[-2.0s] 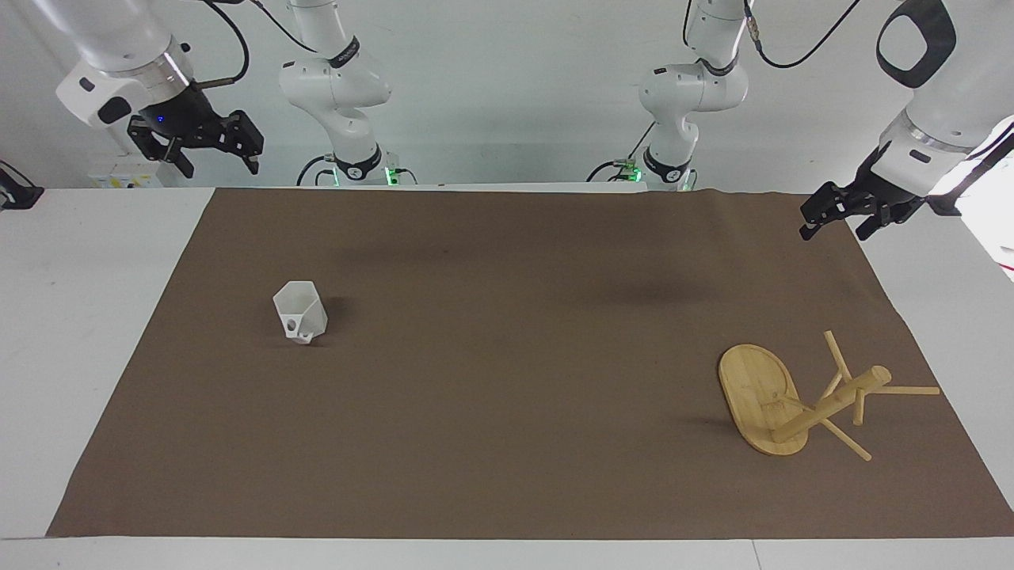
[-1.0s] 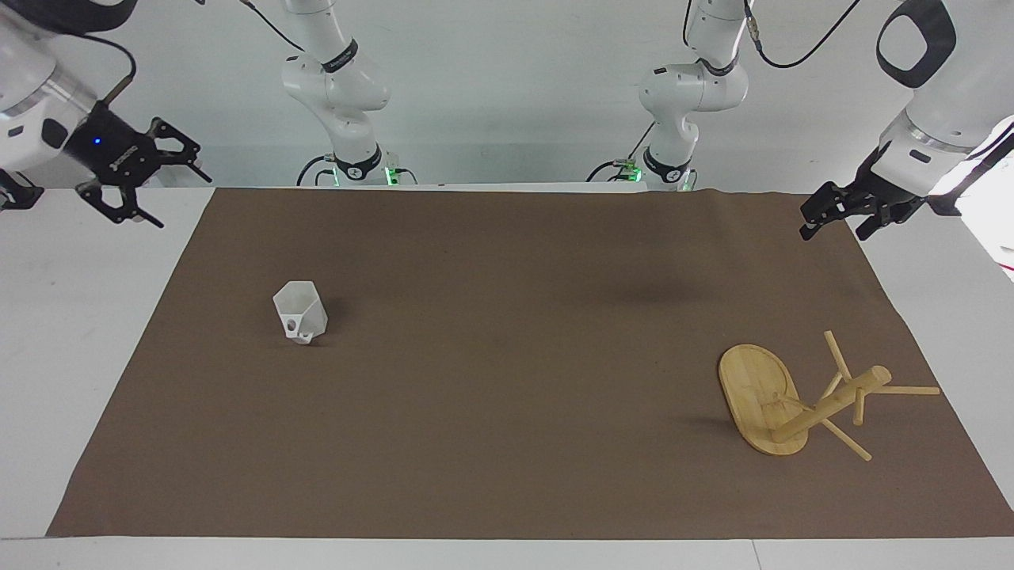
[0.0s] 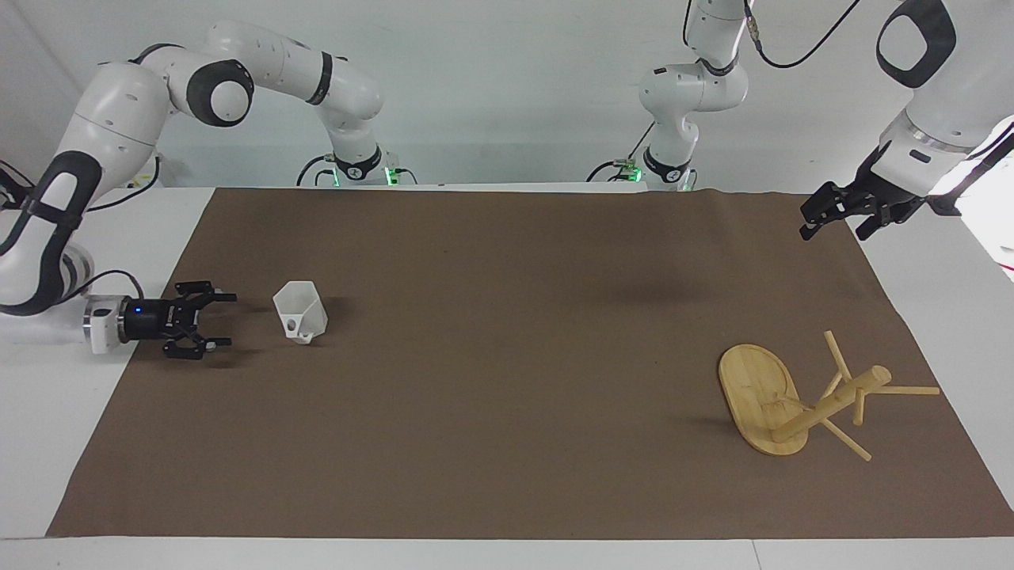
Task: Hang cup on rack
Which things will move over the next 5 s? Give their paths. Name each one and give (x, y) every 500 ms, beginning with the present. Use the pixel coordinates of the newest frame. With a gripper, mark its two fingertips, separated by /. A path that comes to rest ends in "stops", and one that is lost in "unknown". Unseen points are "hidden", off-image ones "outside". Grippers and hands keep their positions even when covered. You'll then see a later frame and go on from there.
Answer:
white faceted cup: (299, 312) (299, 312) (299, 312) (300, 310) (312, 308) (389, 310) (499, 312) (583, 306) (594, 303) stops
robot's left gripper: (809, 235)/(861, 235) (809, 235)/(861, 235) (809, 235)/(861, 235) (809, 235)/(861, 235) (809, 235)/(861, 235) (809, 235)/(861, 235) (799, 230)/(851, 230) (655, 243)/(701, 231) (617, 286)/(660, 271) (603, 295)/(634, 285) (611, 294)/(612, 294)
robot's right gripper: (233, 341)/(238, 300) (273, 336)/(275, 300) (299, 332)/(297, 297) (313, 331)/(310, 296) (326, 325)/(323, 297) (405, 323)/(401, 291) (521, 338)/(520, 303) (597, 325)/(600, 291) stops

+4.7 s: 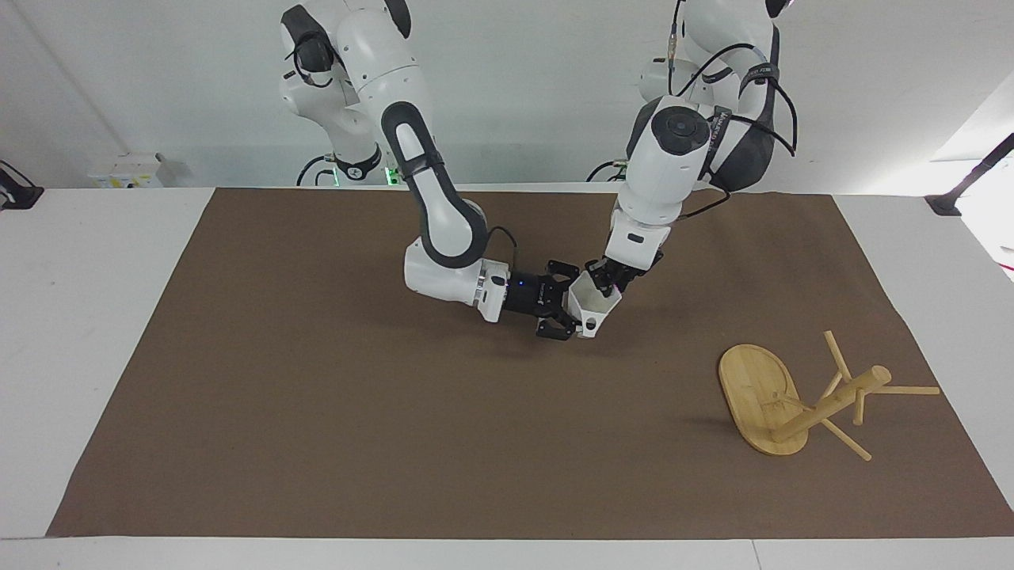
white faceted cup: (593, 304) (597, 304) (625, 335) (670, 372) (714, 393) (745, 394) (754, 394) (778, 396) (779, 408) stops
robot's left gripper: (605, 295)/(621, 290) (611, 295)/(612, 294) (629, 310)/(630, 309) (693, 374)/(694, 374) (713, 376)/(714, 376) (752, 378)/(753, 378) (757, 378)/(757, 377) (785, 378)/(786, 374) (805, 362)/(807, 336) (828, 285)/(855, 261) (813, 242)/(864, 237)
robot's right gripper: (598, 326)/(601, 292) (597, 329)/(601, 290) (515, 359)/(519, 313) (333, 345)/(338, 300) (255, 268)/(286, 223) (216, 192)/(275, 170) (207, 185)/(268, 178) (200, 185)/(261, 182) (198, 184)/(258, 183) (184, 186)/(243, 186) (183, 187)/(241, 188)

